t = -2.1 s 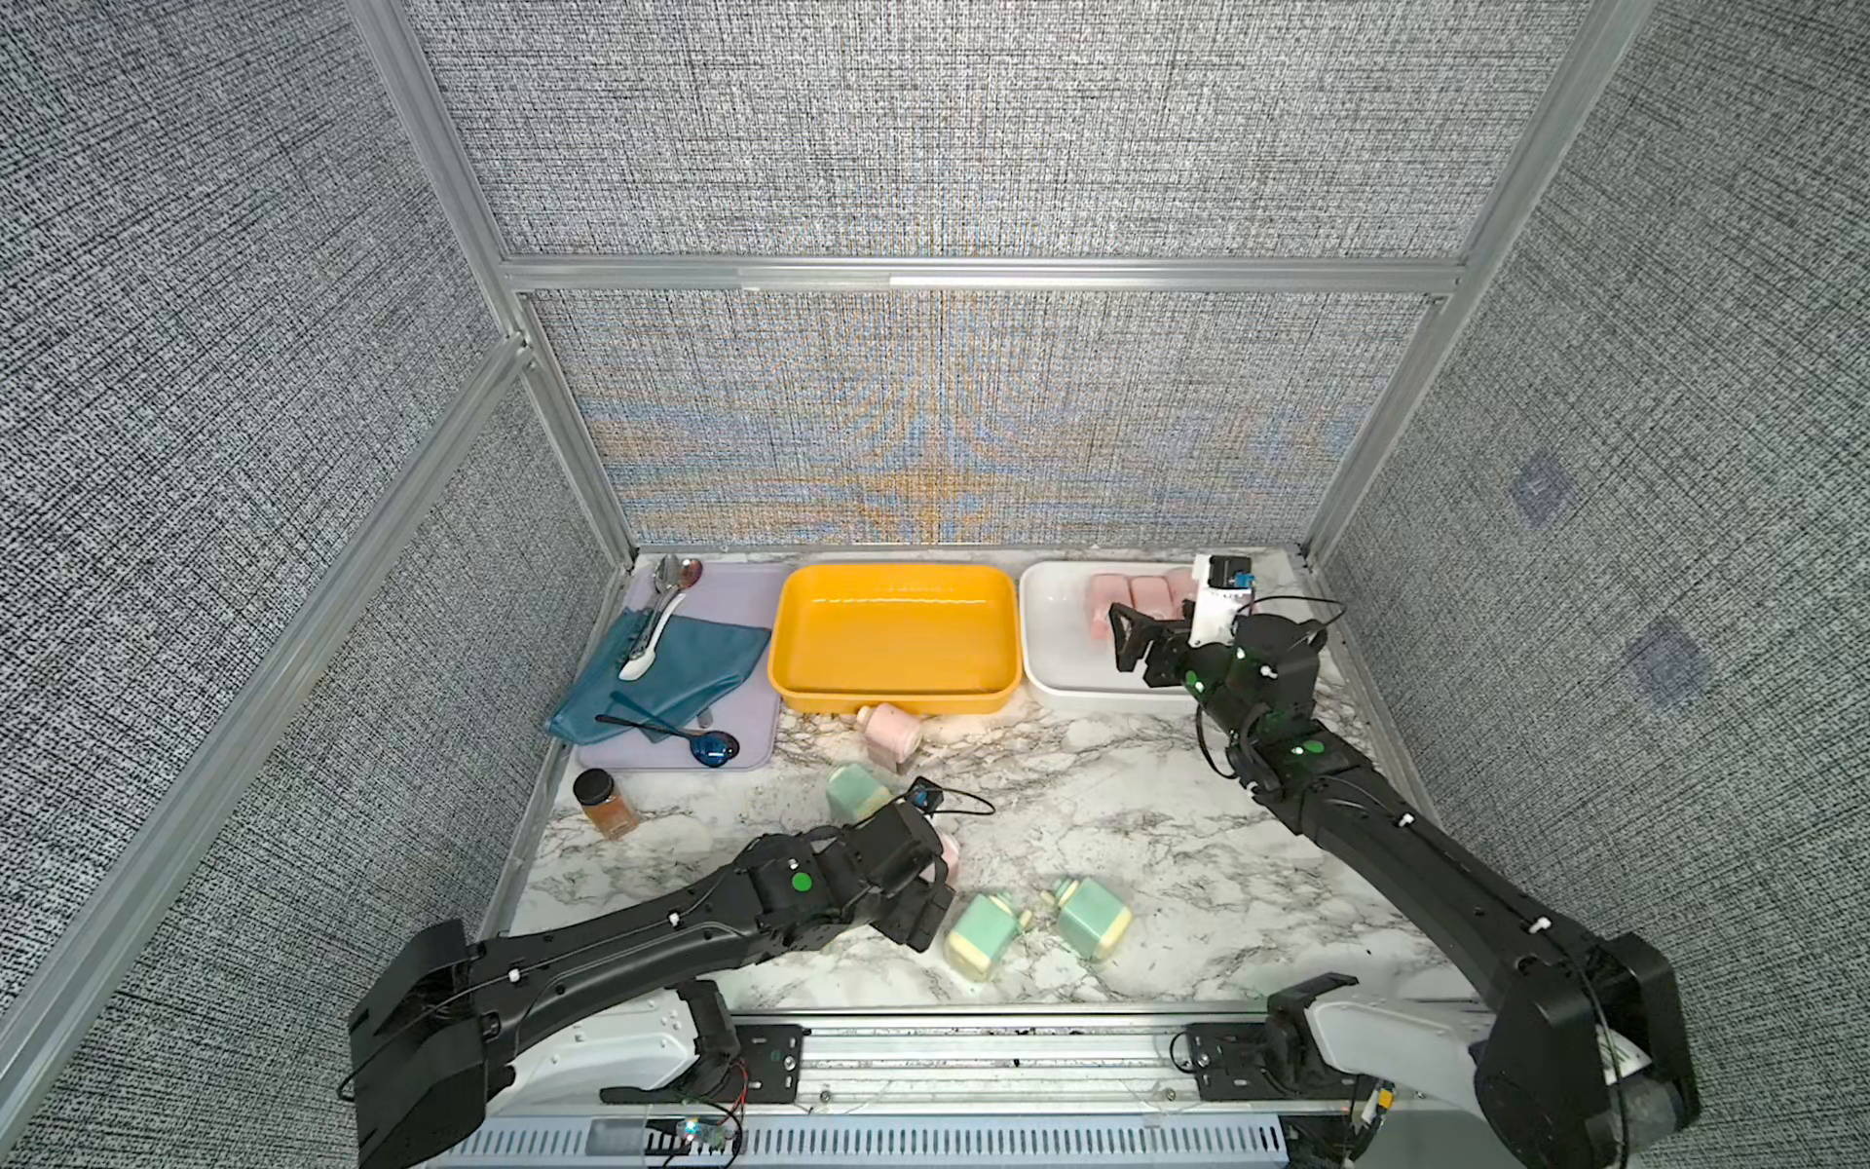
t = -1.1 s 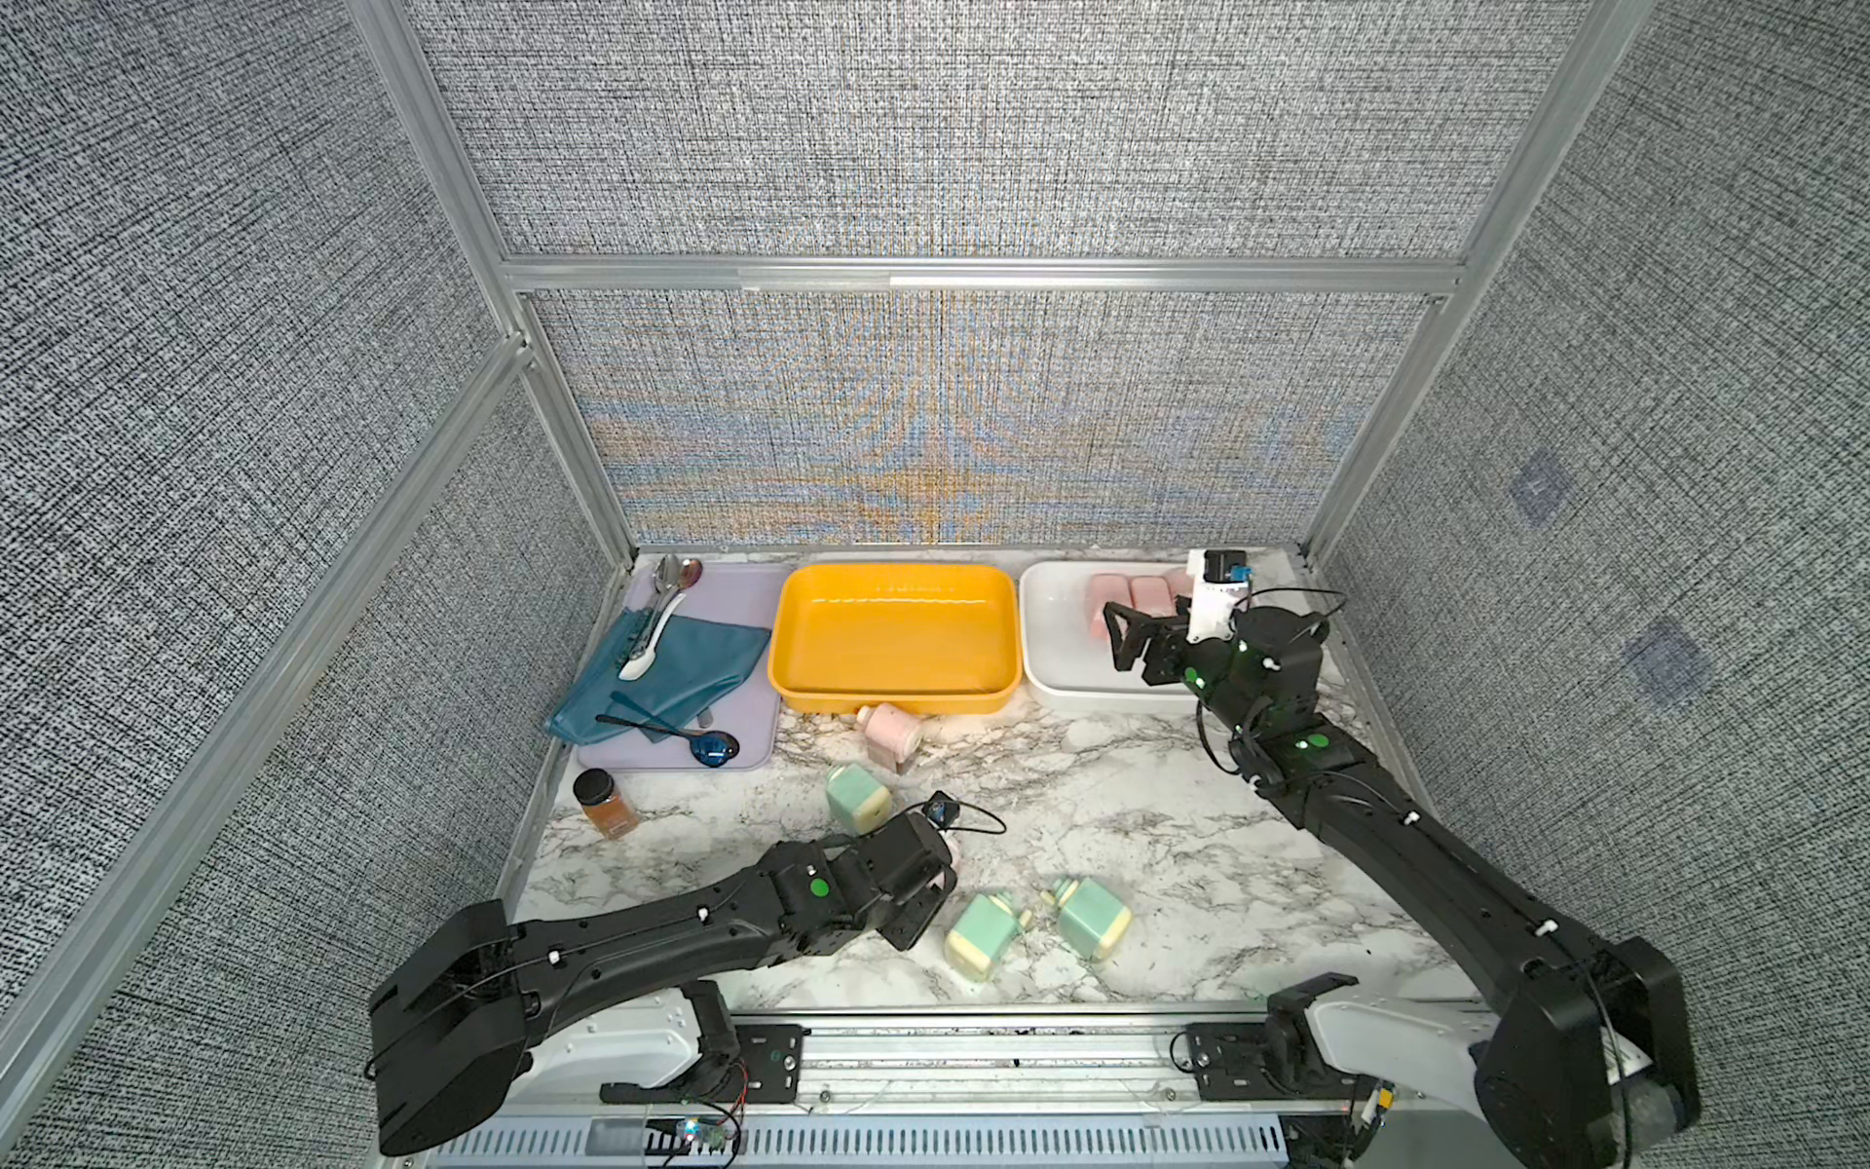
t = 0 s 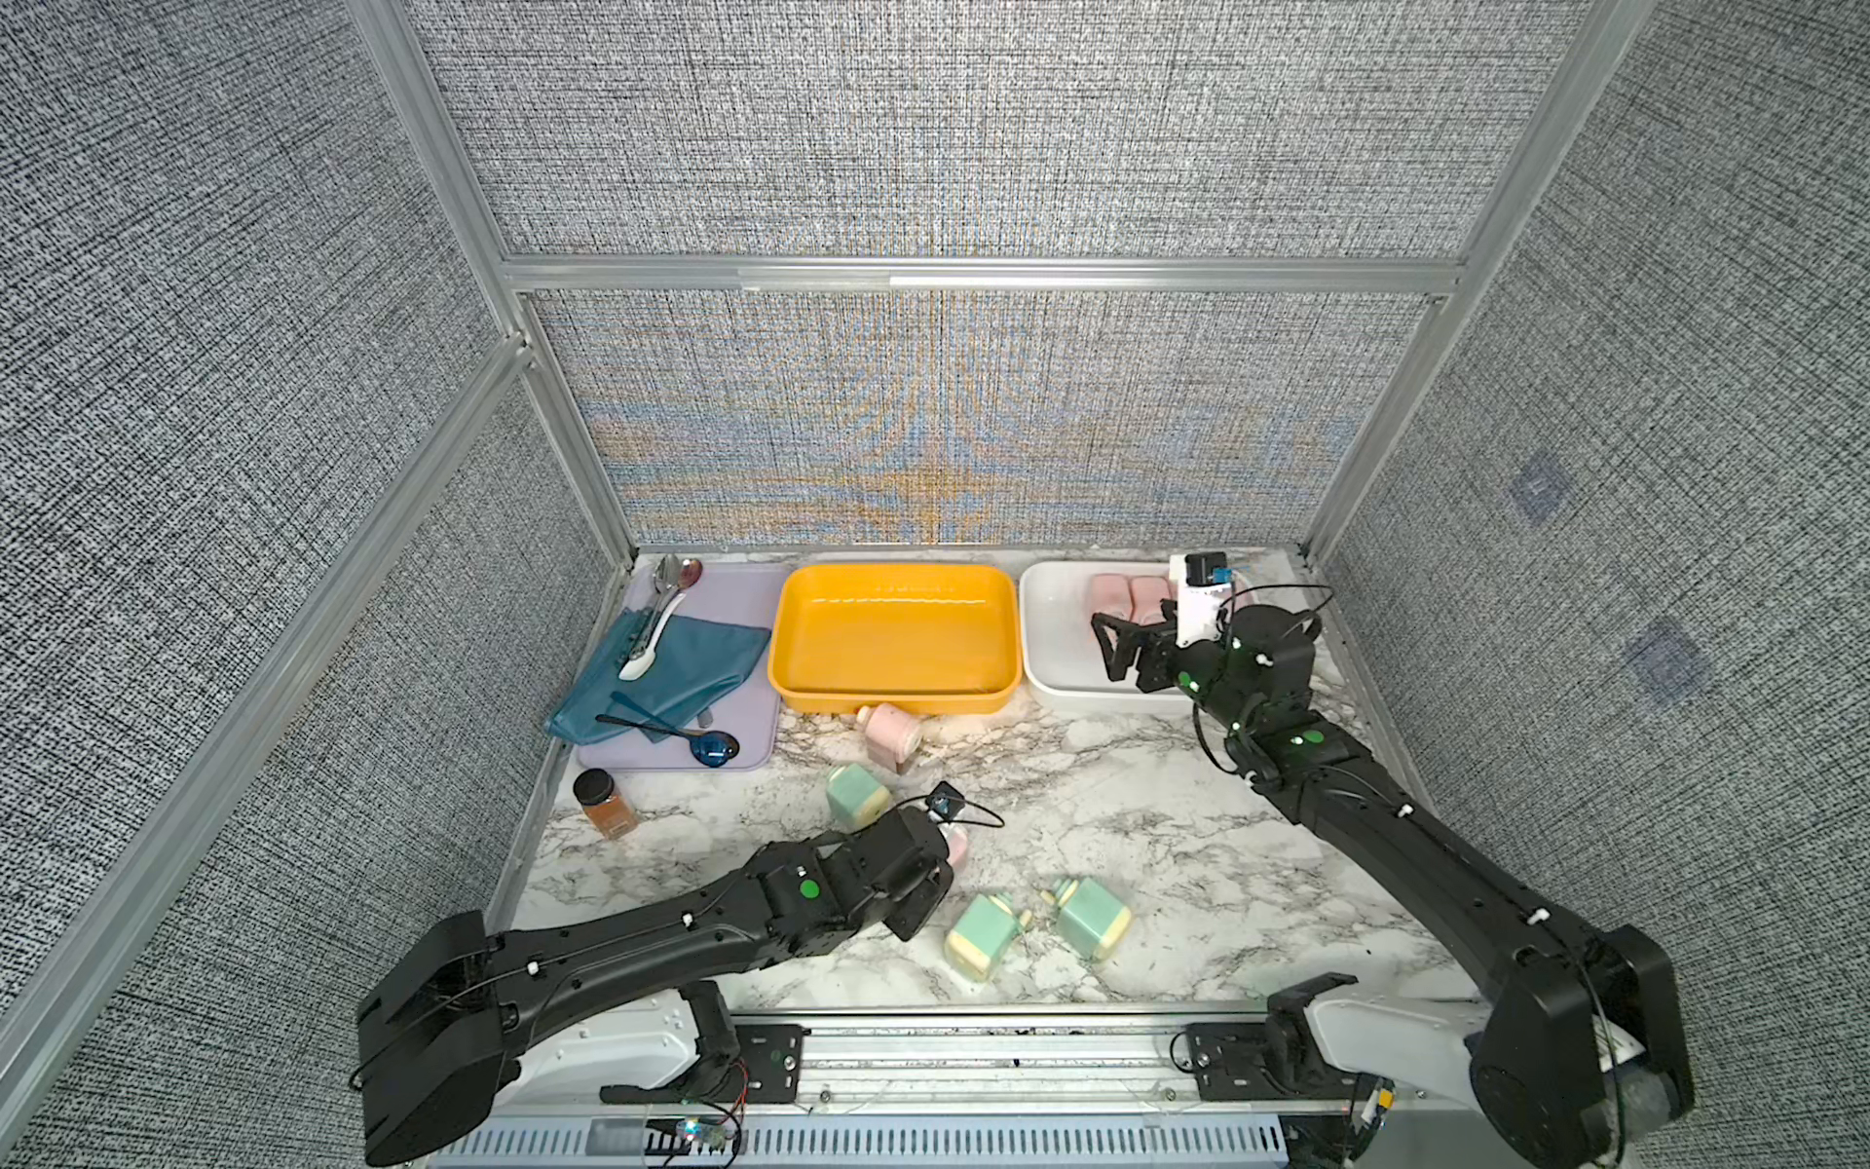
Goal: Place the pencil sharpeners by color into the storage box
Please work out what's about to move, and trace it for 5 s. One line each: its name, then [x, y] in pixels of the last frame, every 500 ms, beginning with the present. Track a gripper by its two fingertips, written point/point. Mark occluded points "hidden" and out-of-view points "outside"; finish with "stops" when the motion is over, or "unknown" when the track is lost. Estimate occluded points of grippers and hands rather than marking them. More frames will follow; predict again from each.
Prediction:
pink pencil sharpener: [944, 850] [975, 826] [1007, 802] [1020, 795] [1026, 792] [1034, 787] [1034, 776] [1048, 744] [1064, 675] [1072, 616] [1069, 591]
robot's left gripper: [904, 852]/[940, 884] [943, 790]/[972, 831] [983, 777]/[1002, 824] [988, 777]/[1005, 824] [992, 780]/[1009, 827] [1003, 772]/[1019, 820] [1002, 769]/[1020, 816] [990, 744]/[1026, 821] [945, 702]/[1004, 757] [918, 672]/[990, 700] [933, 650]/[1005, 663]
robot's right gripper: [1095, 616]/[1161, 605] [1032, 742]/[1058, 670] [1032, 800]/[1024, 714] [1039, 825]/[1027, 742] [1038, 814]/[1029, 735] [1042, 815]/[1031, 739] [1037, 802]/[1028, 762] [1051, 772]/[1052, 726] [1049, 700]/[1071, 667] [1059, 613]/[1096, 605] [1051, 581]/[1089, 581]

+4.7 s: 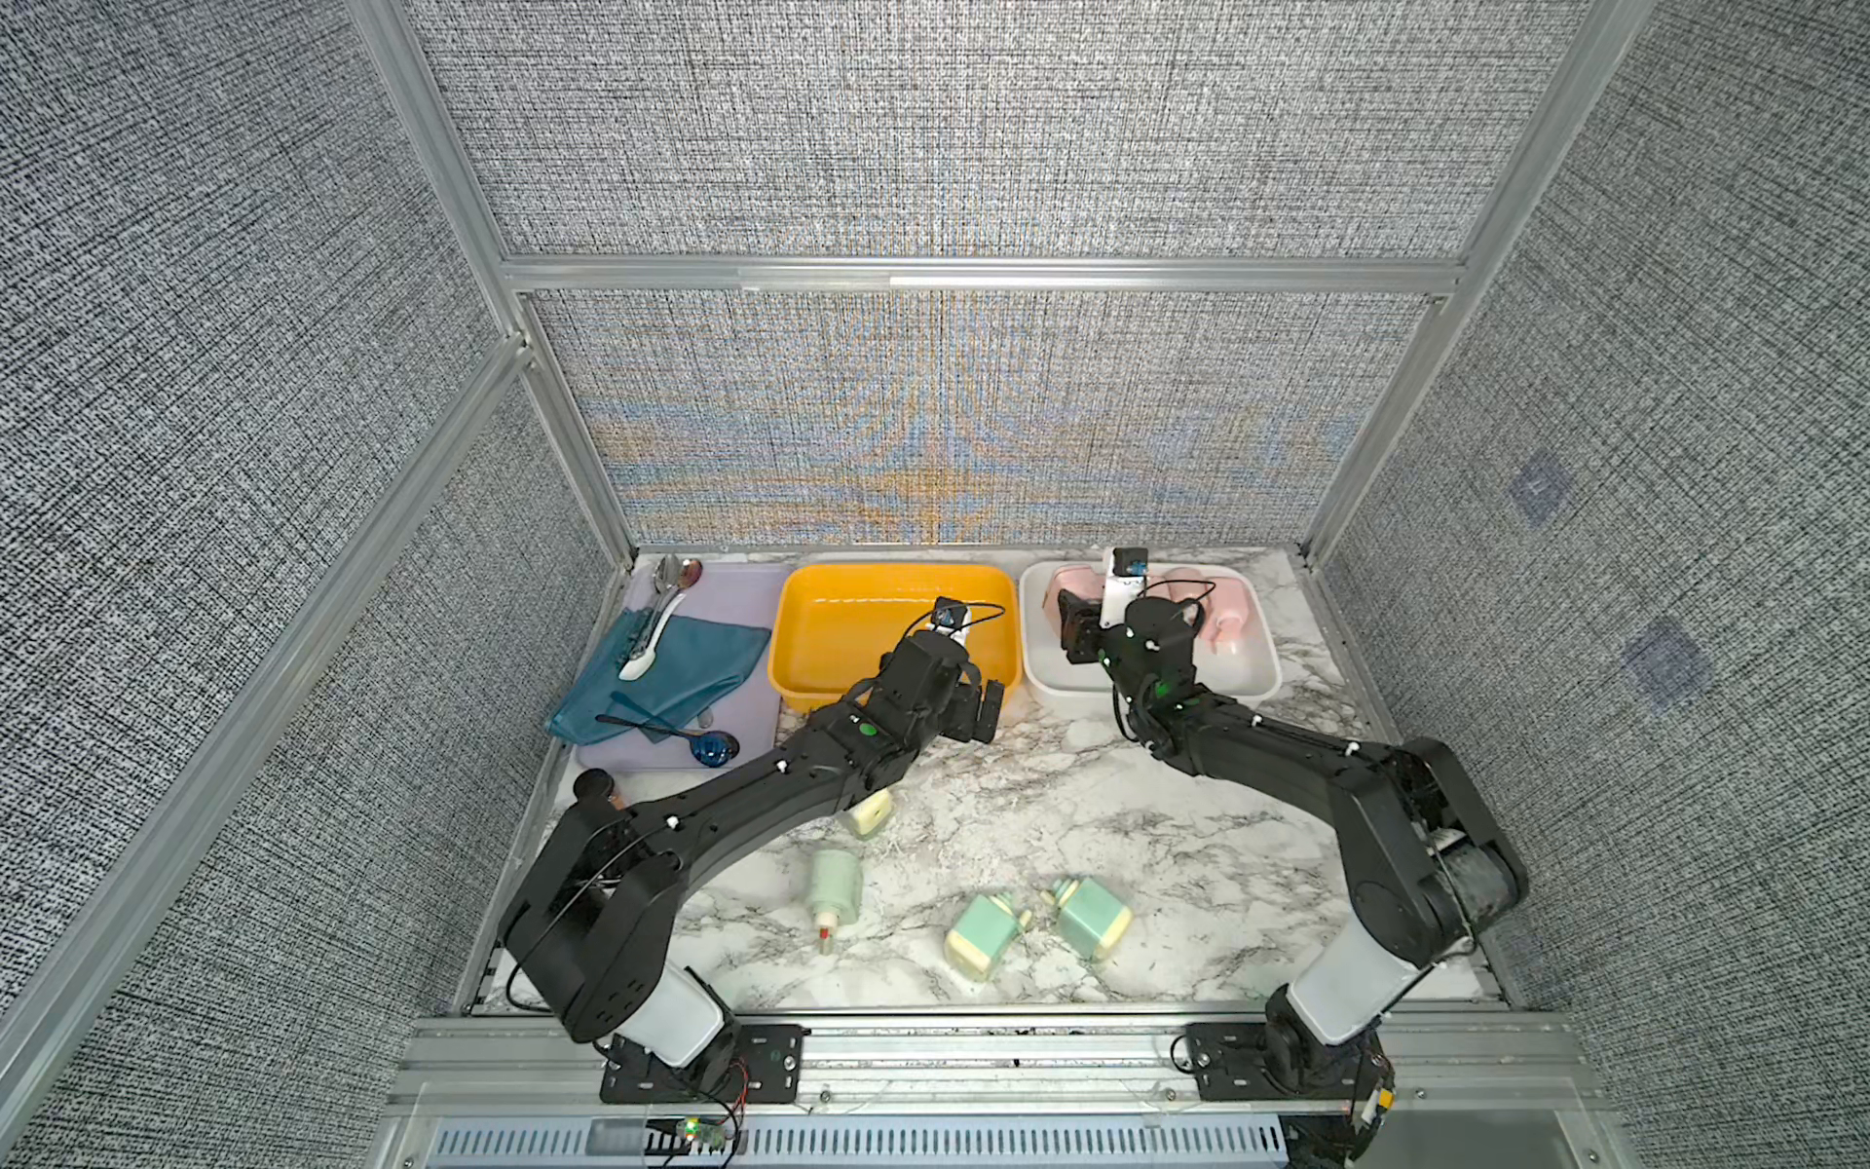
robot's left gripper: [920, 667]/[993, 688] [944, 638]/[1015, 648] [956, 637]/[1023, 638] [968, 646]/[1032, 644] [967, 653]/[1031, 650] [968, 656]/[1031, 651] [968, 657]/[1031, 651] [969, 658]/[1031, 652] [968, 657]/[1030, 651] [939, 657]/[1006, 650] [877, 688]/[949, 678]

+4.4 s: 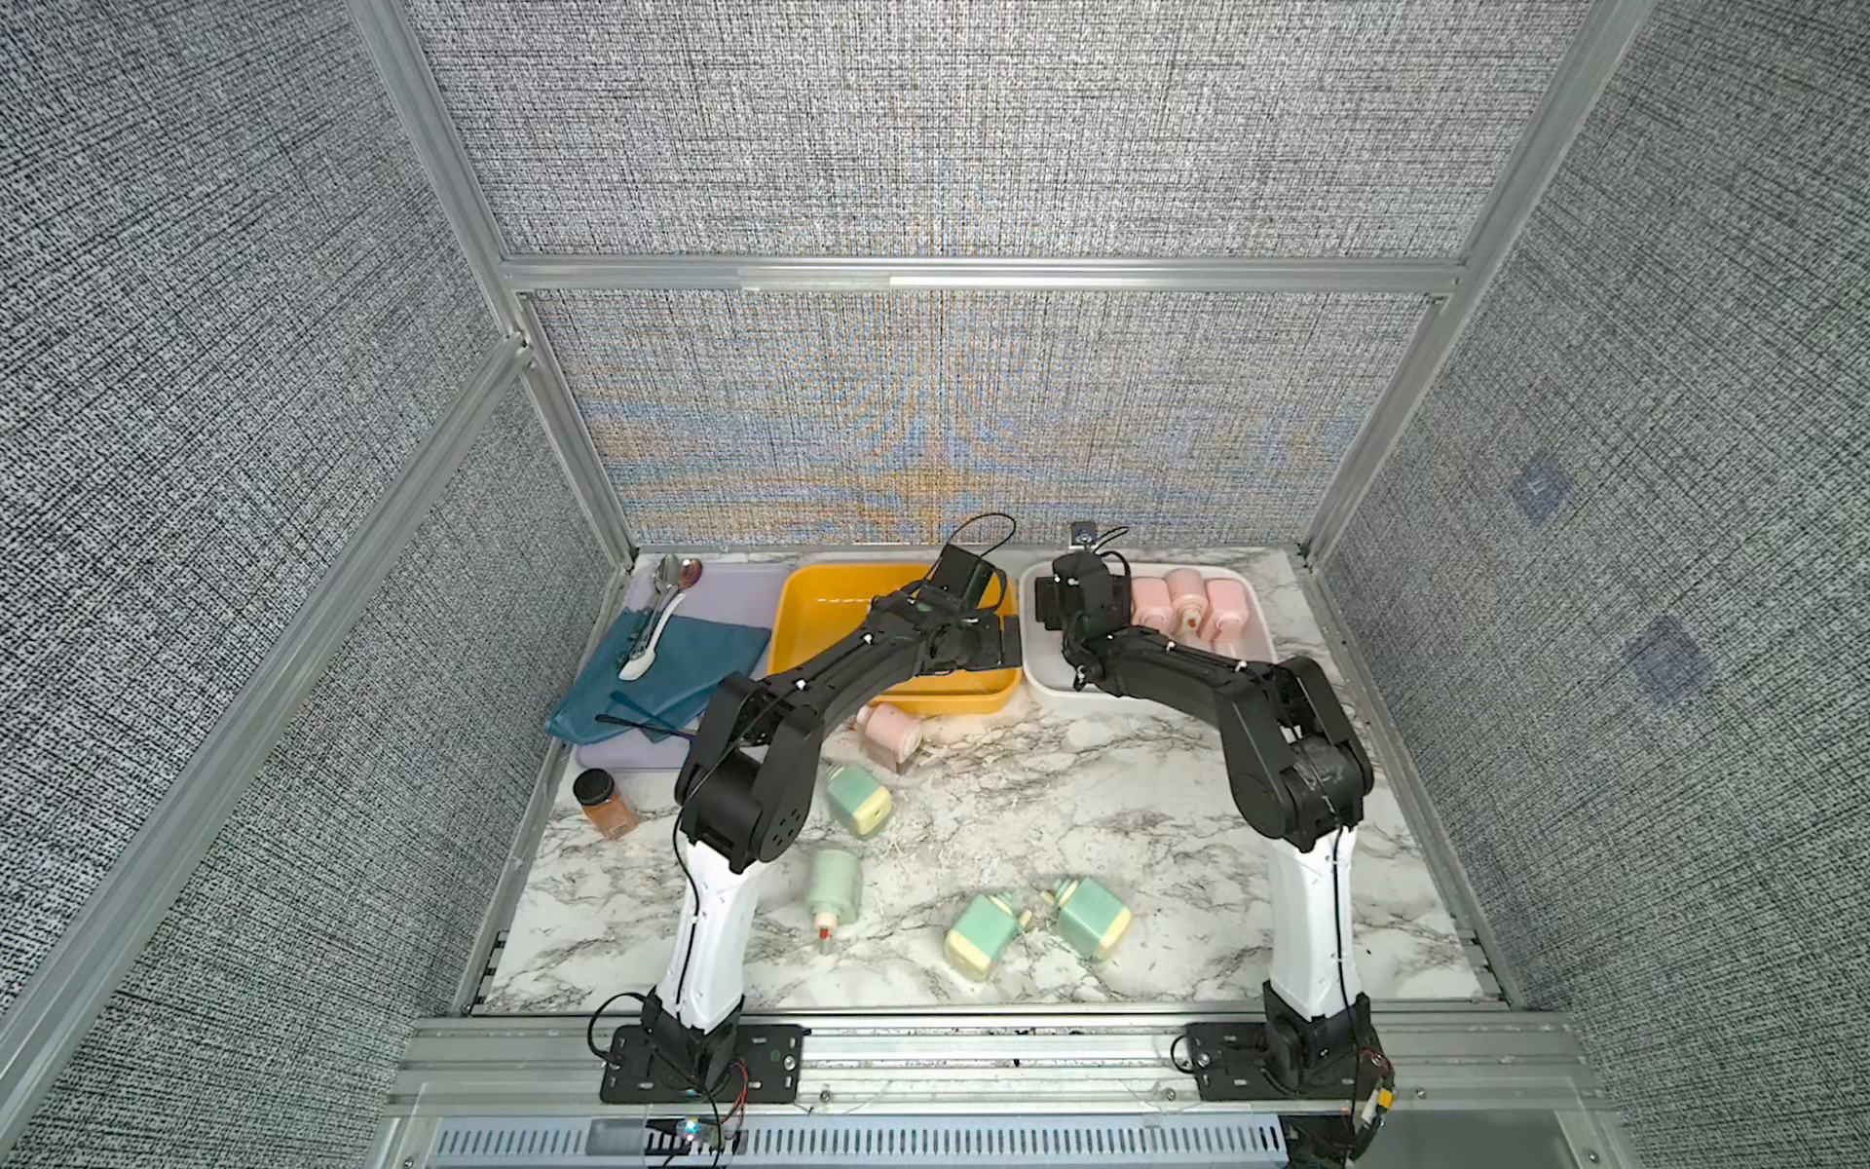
yellow tray: [894, 634] [894, 634] [894, 634] [894, 634] [894, 634] [894, 634] [894, 634] [900, 576] stops
robot's left gripper: [949, 654]/[1015, 647] [888, 677]/[960, 668] [859, 715]/[932, 702] [865, 743]/[935, 716] [874, 755]/[931, 721] [864, 760]/[913, 734] [864, 750]/[902, 739] [873, 744]/[887, 742] [822, 732]/[899, 717] [680, 822]/[750, 772] [684, 873]/[751, 822]
robot's right gripper: [1052, 579]/[1113, 578] [1059, 588]/[1124, 583] [1064, 589]/[1129, 581] [1053, 594]/[1117, 582] [1053, 602]/[1116, 588] [1057, 596]/[1122, 581] [1053, 594]/[1118, 577] [1051, 602]/[1117, 584] [1051, 605]/[1117, 588] [1041, 613]/[1109, 597] [1031, 617]/[1097, 597]

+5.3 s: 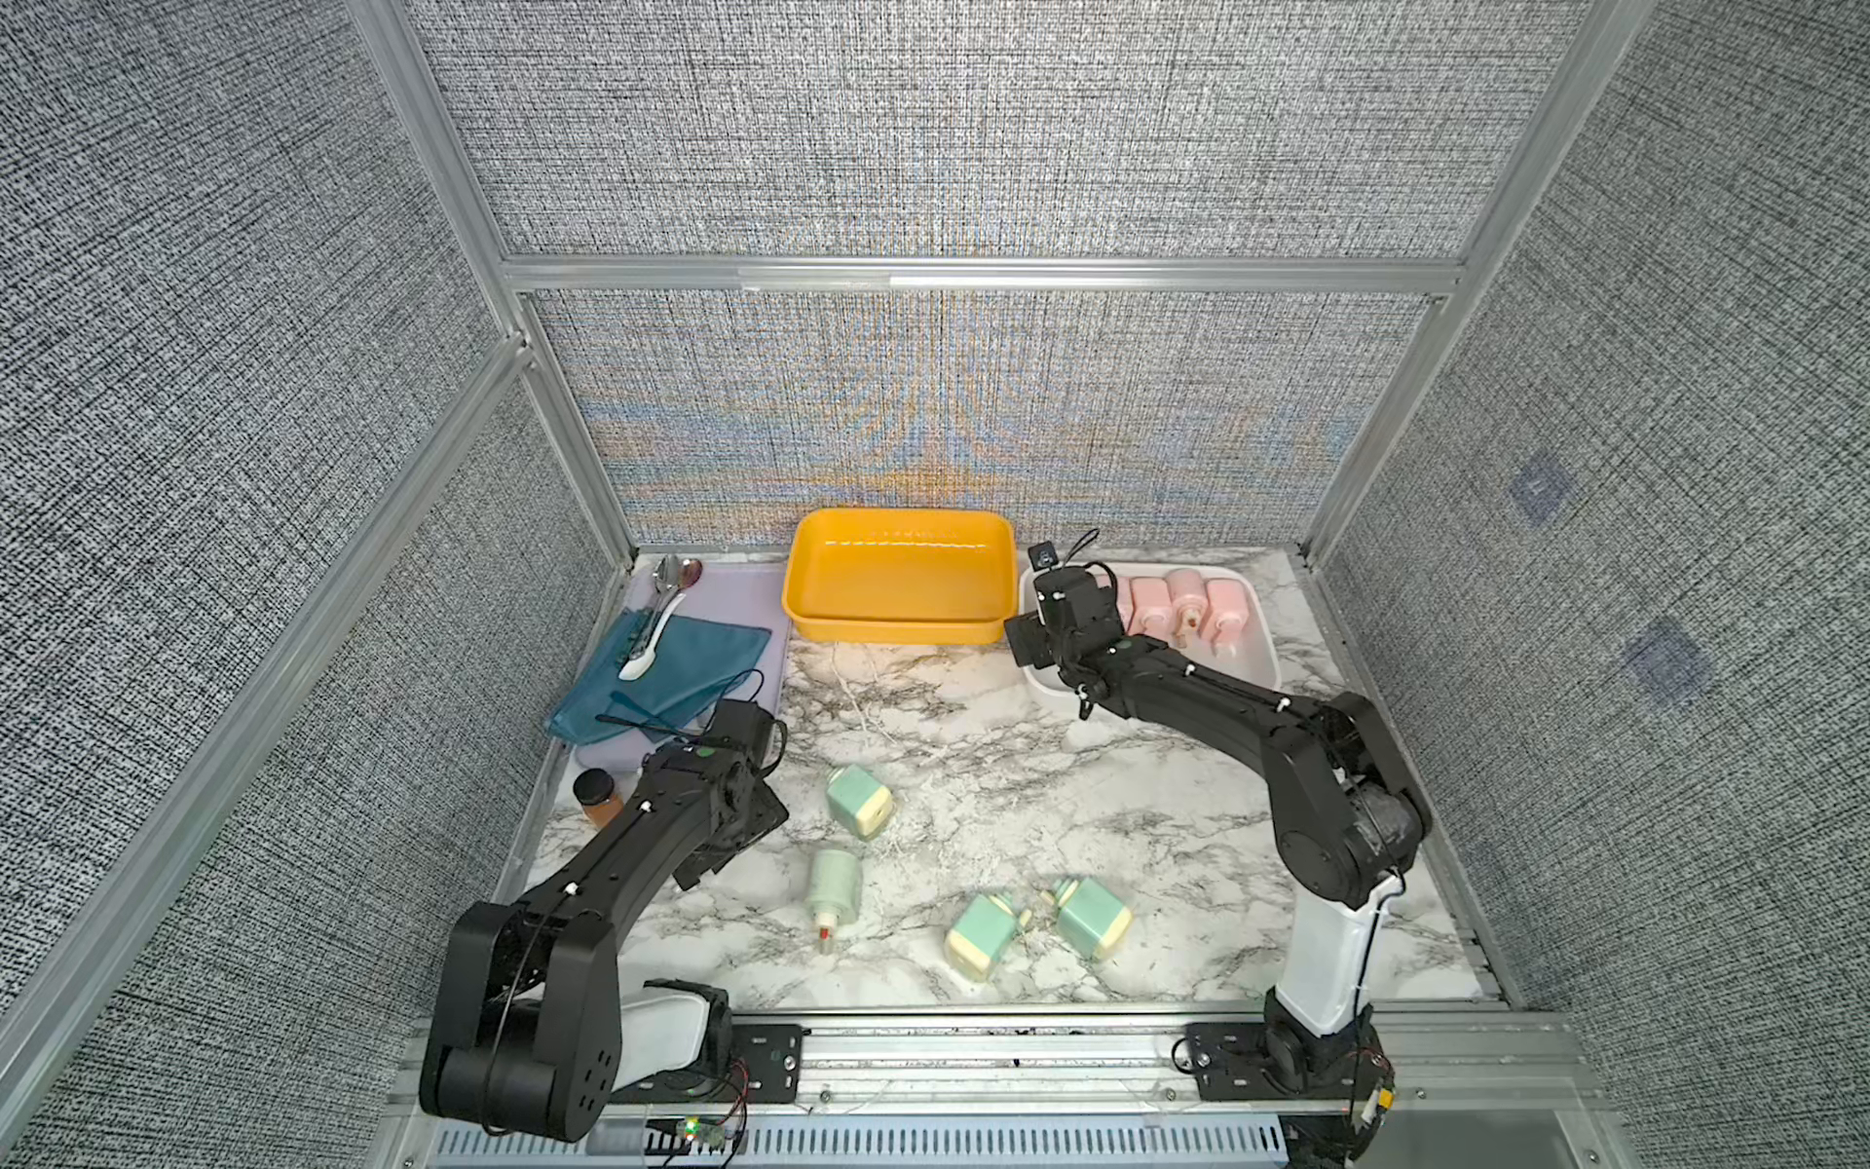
pink pencil sharpener: hidden hidden hidden [830, 701] [951, 697] [980, 715] [979, 729] [979, 735] [982, 740] [999, 720] [1076, 631]
robot's left gripper: [690, 867]/[754, 823] [701, 863]/[743, 835] [713, 849]/[759, 824] [787, 761]/[836, 754] [941, 706]/[968, 743] [938, 703]/[937, 746] [954, 732]/[947, 776] [957, 738]/[950, 783] [955, 741]/[949, 786] [946, 721]/[955, 782] [848, 632]/[914, 668]
robot's right gripper: [1022, 621]/[1088, 600] [1018, 629]/[1083, 606] [1018, 630]/[1084, 607] [996, 623]/[1062, 602] [972, 631]/[1021, 588] [1045, 692]/[1052, 597] [1019, 718]/[978, 640] [1001, 759]/[953, 700] [1008, 755]/[968, 706] [1010, 738]/[980, 700] [1082, 648]/[1082, 609]

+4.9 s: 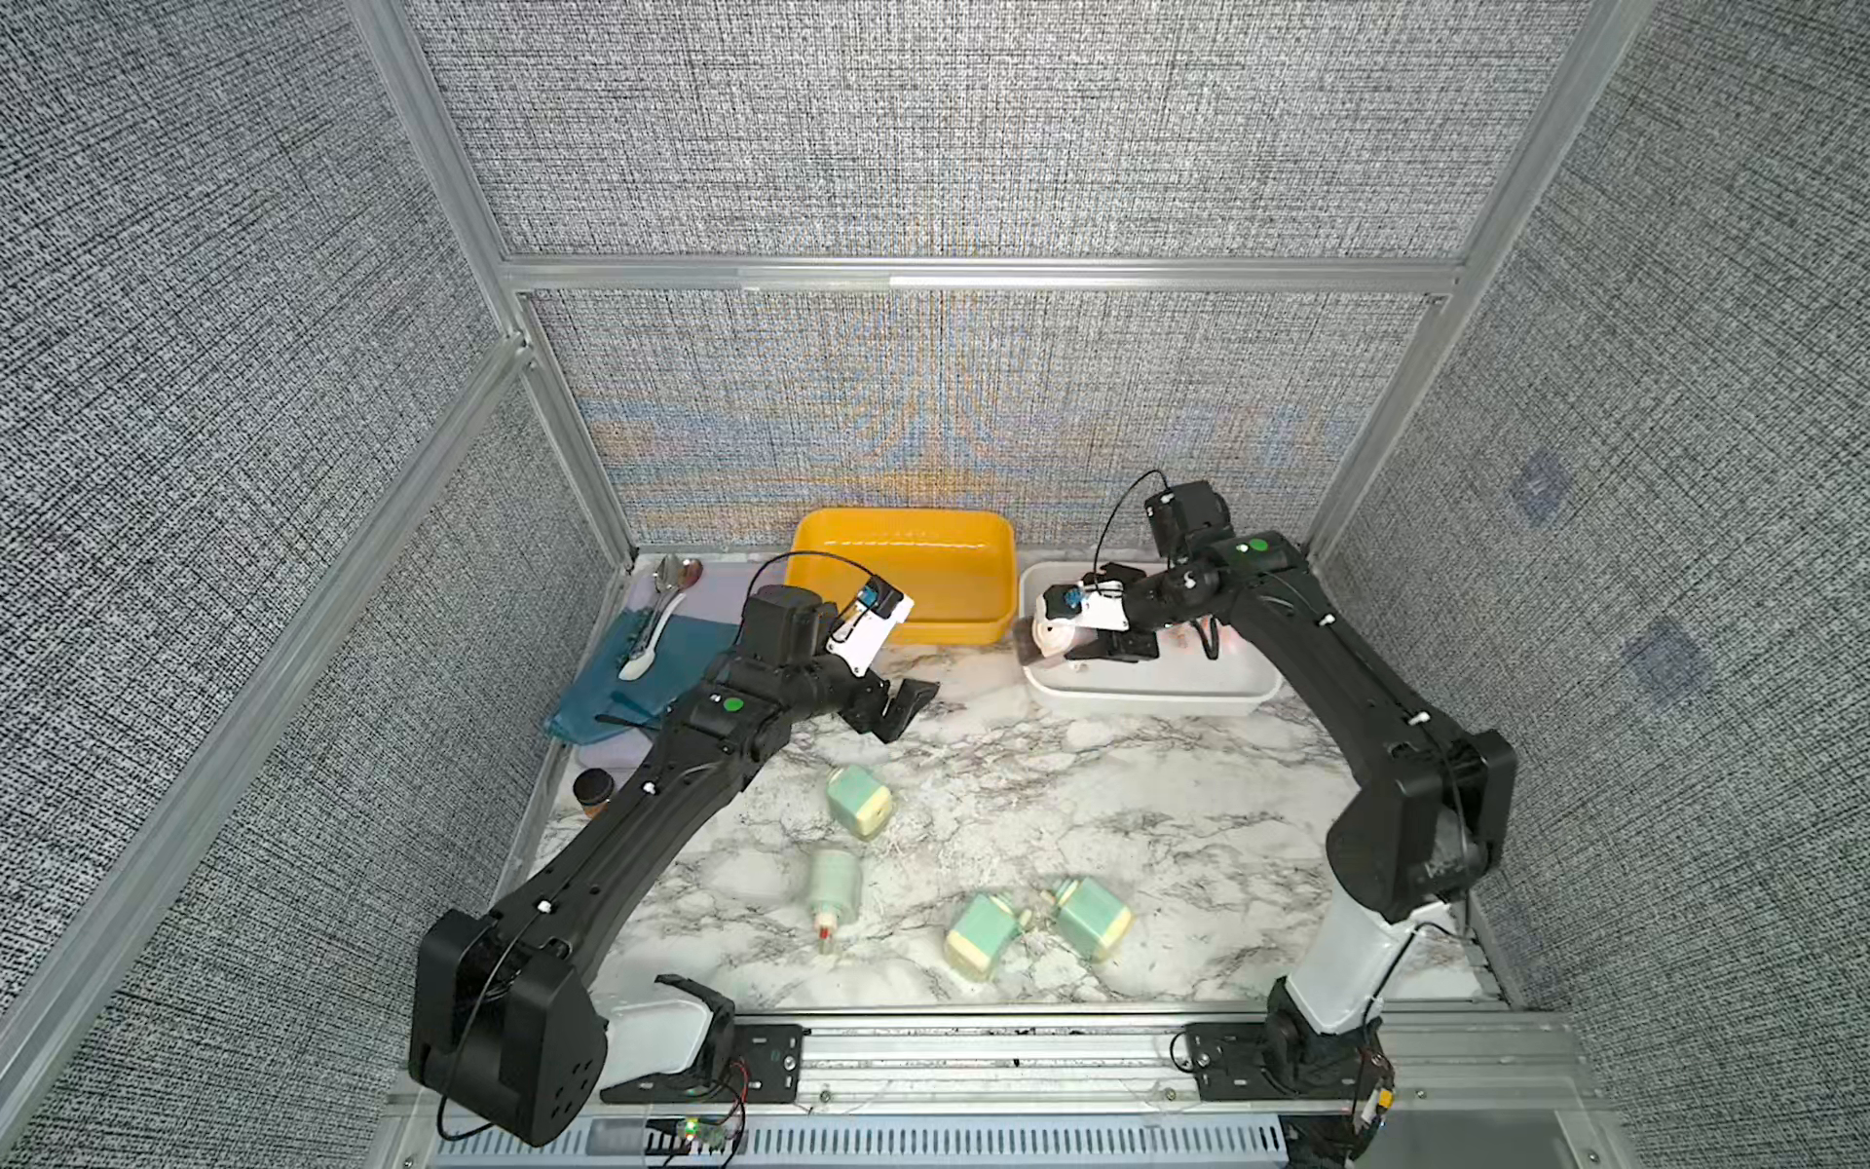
pink pencil sharpener: [1066, 628] [1113, 640] hidden [1122, 666] stops
yellow tray: [900, 576] [900, 576] [900, 576] [900, 576] [900, 576] [900, 576] [900, 576] [895, 590] [887, 615] [892, 632] [894, 637]
robot's left gripper: [874, 641]/[932, 686] [795, 622]/[873, 636] [797, 626]/[874, 640] [819, 621]/[892, 635] [828, 623]/[899, 637] [828, 630]/[900, 645] [857, 592]/[926, 595] [884, 598]/[946, 594] [898, 651]/[961, 646] [917, 680]/[980, 686] [888, 637]/[957, 649]
robot's right gripper: [1070, 654]/[1065, 611] [1121, 657]/[1128, 623] [1139, 687]/[1141, 653] [1126, 676]/[1127, 638] [1124, 682]/[1124, 644] [1124, 676]/[1124, 631] [1121, 657]/[1128, 588] [1114, 613]/[1176, 556] [1179, 578]/[1257, 588] [1165, 583]/[1237, 593] [1136, 620]/[1204, 626]

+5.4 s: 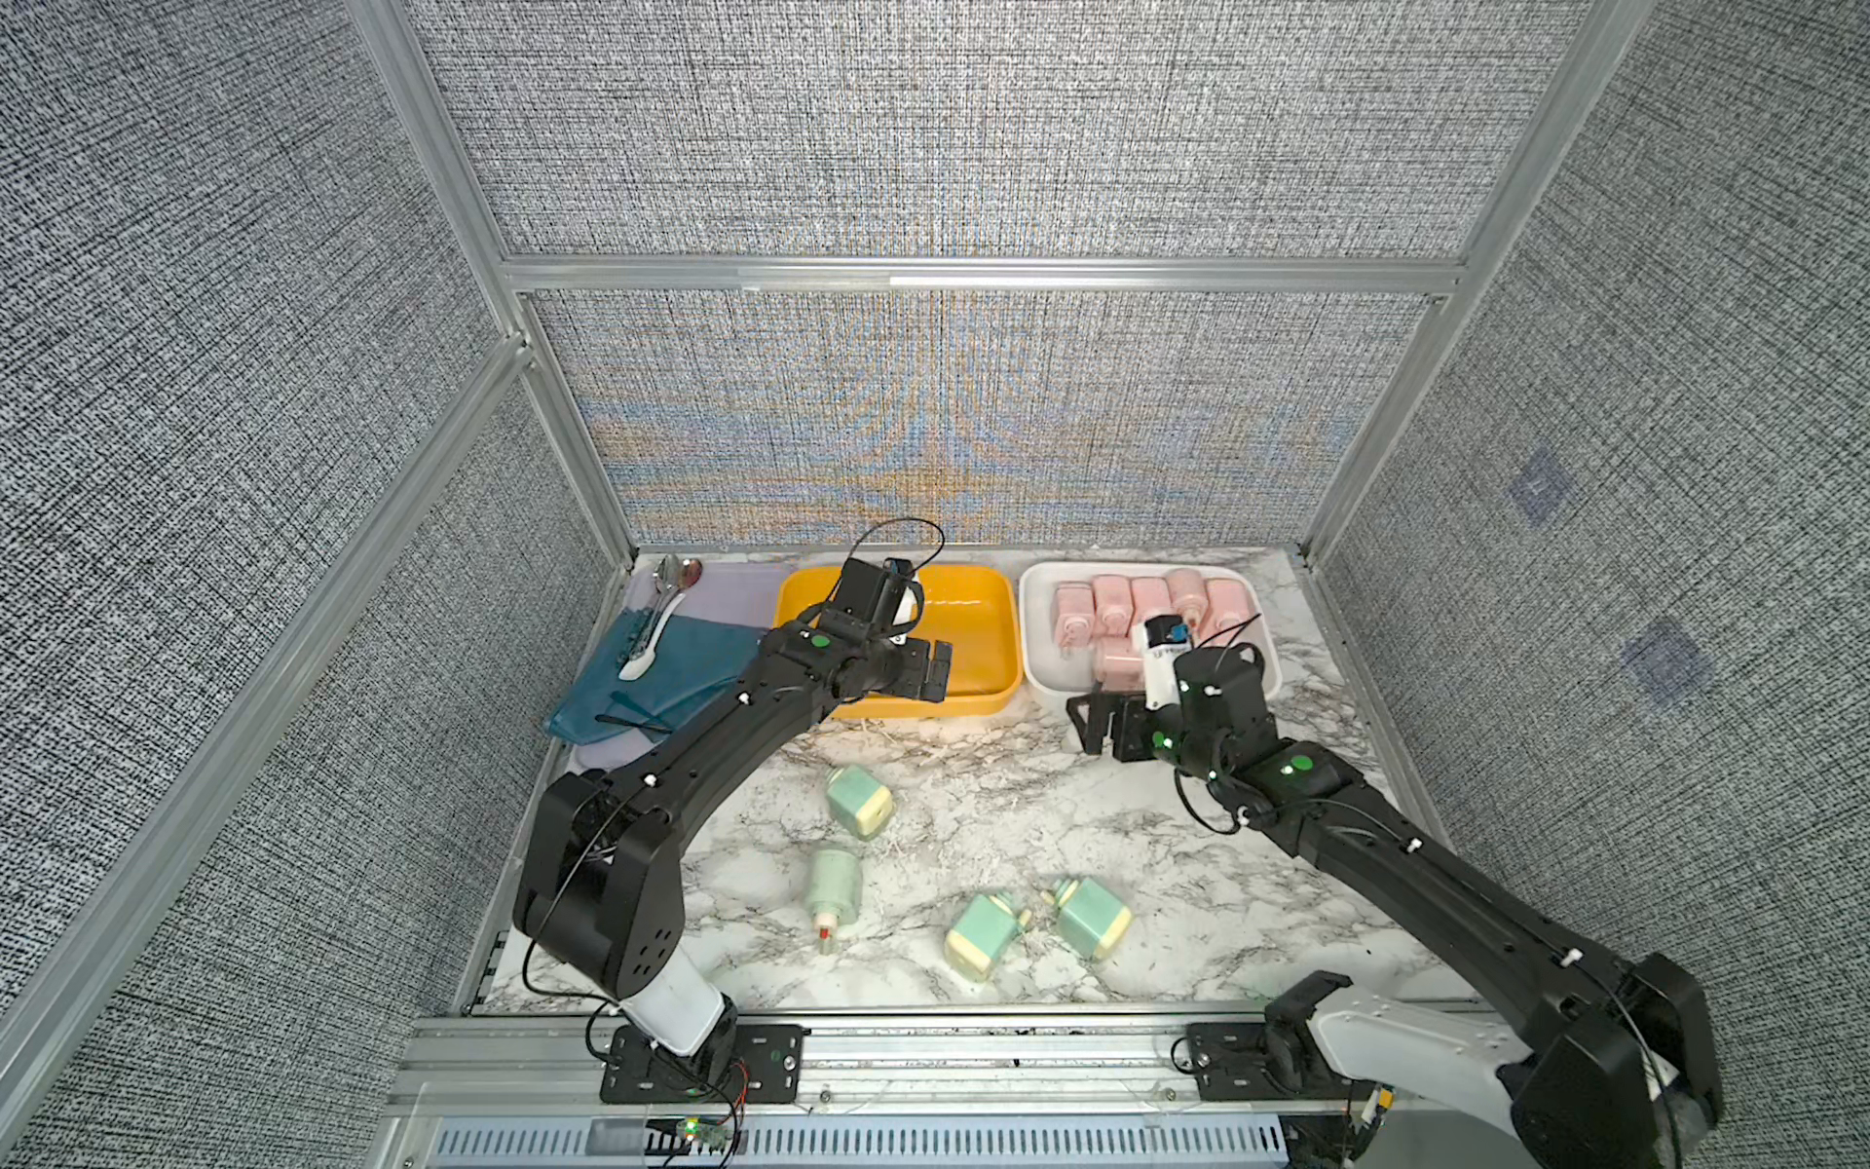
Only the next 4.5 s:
green pencil sharpener: [859, 798] [859, 798] [859, 798] [863, 792] [873, 779] [881, 774] [882, 774] [882, 777] [882, 775] [901, 739]
robot's left gripper: [879, 658]/[950, 671] [814, 731]/[891, 729] [745, 769]/[820, 748] [741, 786]/[815, 767] [741, 804]/[815, 785] [786, 774]/[863, 775] [840, 753]/[910, 772] [857, 753]/[914, 774] [868, 757]/[902, 770] [891, 723]/[933, 735]
robot's right gripper: [1065, 710]/[1132, 705] [957, 816]/[1014, 772] [865, 825]/[913, 771] [847, 824]/[896, 773] [891, 794]/[943, 747] [911, 759]/[970, 723] [965, 752]/[1031, 730] [974, 727]/[1043, 713] [987, 708]/[1058, 700] [999, 699]/[1068, 697]

